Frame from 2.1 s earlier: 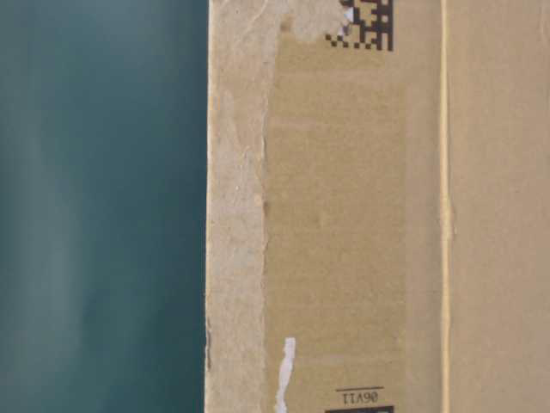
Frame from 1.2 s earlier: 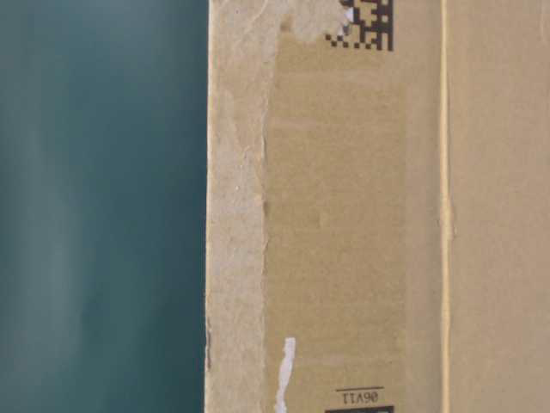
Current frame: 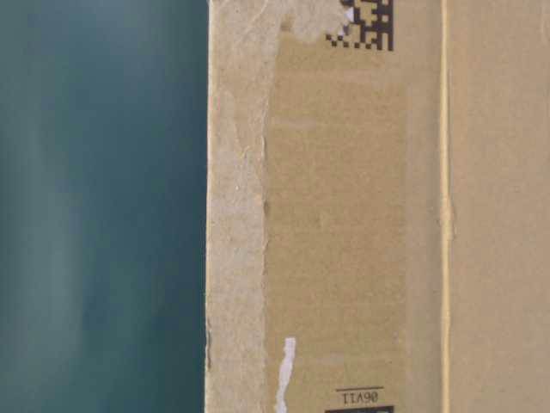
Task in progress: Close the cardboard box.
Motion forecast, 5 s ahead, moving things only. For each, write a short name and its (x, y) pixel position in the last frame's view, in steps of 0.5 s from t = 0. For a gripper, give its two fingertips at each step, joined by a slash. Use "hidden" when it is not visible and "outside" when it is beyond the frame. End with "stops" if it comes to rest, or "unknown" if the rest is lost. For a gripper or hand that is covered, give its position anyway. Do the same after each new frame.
brown cardboard box: (378, 206) (378, 206) (378, 206) (378, 206) (378, 206) (378, 206) (378, 206) (378, 206) (378, 206) (402, 207) (433, 209)
left gripper: outside outside (320, 291)/(327, 294) (312, 238)/(319, 242) (317, 196)/(324, 199) (333, 181)/(340, 185) (340, 175)/(347, 178) stops
right gripper: outside outside (117, 7)/(122, 7) (122, 11)/(127, 11) (114, 10)/(119, 9) (101, 8)/(107, 8) (232, 90)/(240, 85) outside outside (299, 19)/(310, 16) (358, 44)/(369, 39)

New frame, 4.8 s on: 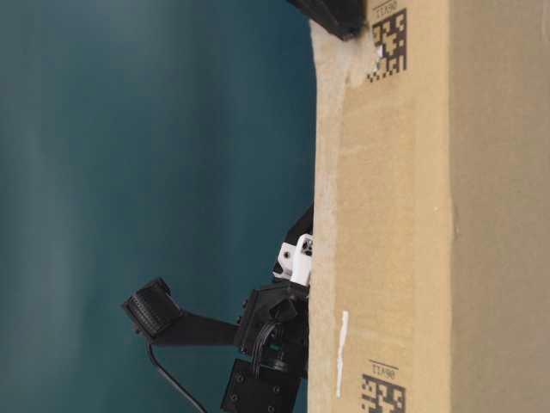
brown cardboard box: (430, 207) (438, 211) (428, 215) (421, 218) (419, 218) (415, 218) (412, 218) (416, 218) (440, 214) (448, 213) (448, 213)
left gripper: (340, 174)/(347, 177) (343, 174)/(350, 177) (263, 183)/(273, 187) (201, 200)/(212, 204) (194, 219)/(202, 223) (229, 223)/(233, 228) (260, 231)/(262, 237) (276, 251)/(279, 260) (330, 277)/(336, 286) (363, 295)/(370, 303) (360, 296)/(369, 304)
right gripper: (345, 40)/(356, 35) (377, 51)/(389, 46) (383, 51)/(395, 46) (387, 52)/(399, 46) (387, 52)/(399, 47) (386, 52)/(399, 47) (385, 54)/(398, 48) (381, 58)/(394, 54) (378, 62)/(390, 58) (372, 68)/(383, 63) (360, 79)/(371, 72)

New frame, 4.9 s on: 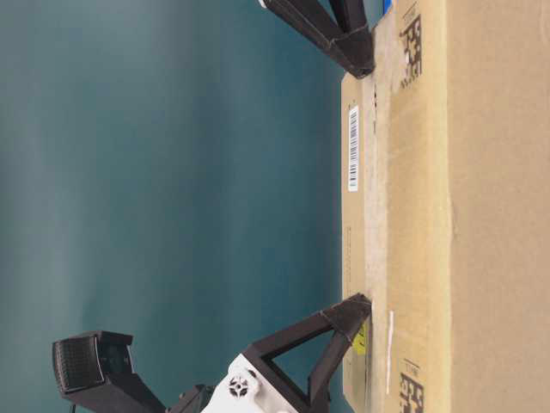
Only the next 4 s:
left gripper: (363, 295)/(370, 303) (352, 299)/(363, 308) (357, 324)/(367, 332) (361, 348)/(372, 355) (365, 373)/(377, 379) stops

